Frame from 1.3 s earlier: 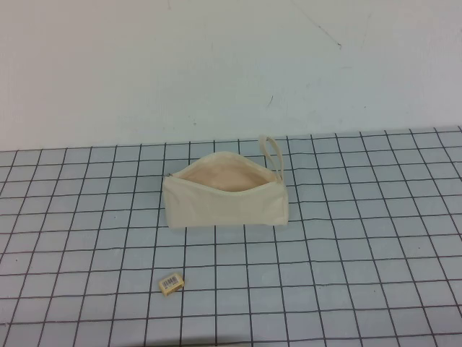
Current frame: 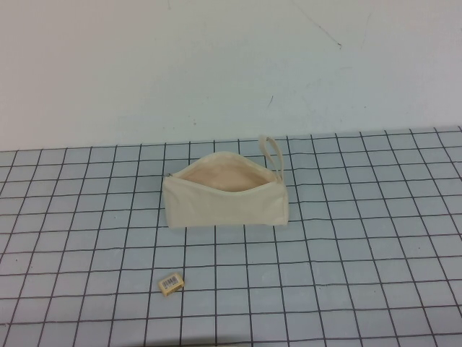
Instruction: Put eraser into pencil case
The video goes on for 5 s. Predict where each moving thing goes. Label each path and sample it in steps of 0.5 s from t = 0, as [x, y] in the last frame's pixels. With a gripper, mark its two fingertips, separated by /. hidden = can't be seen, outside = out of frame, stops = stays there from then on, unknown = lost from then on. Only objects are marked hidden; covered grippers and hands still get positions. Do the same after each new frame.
robot's left gripper: outside outside outside [17, 237]/[17, 237] [140, 235]/[140, 235] [157, 259]/[176, 272] [161, 271]/[171, 278] [189, 165]/[201, 171] [195, 113]/[224, 127] outside outside

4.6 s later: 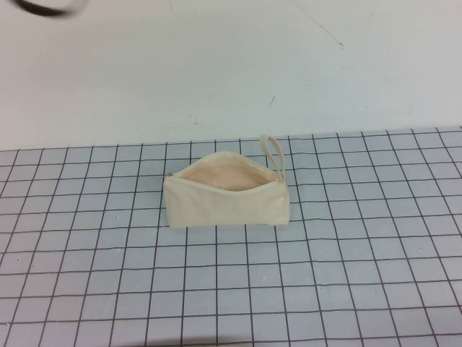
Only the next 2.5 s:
robot's left gripper: outside outside [11, 291]/[11, 291] outside outside outside

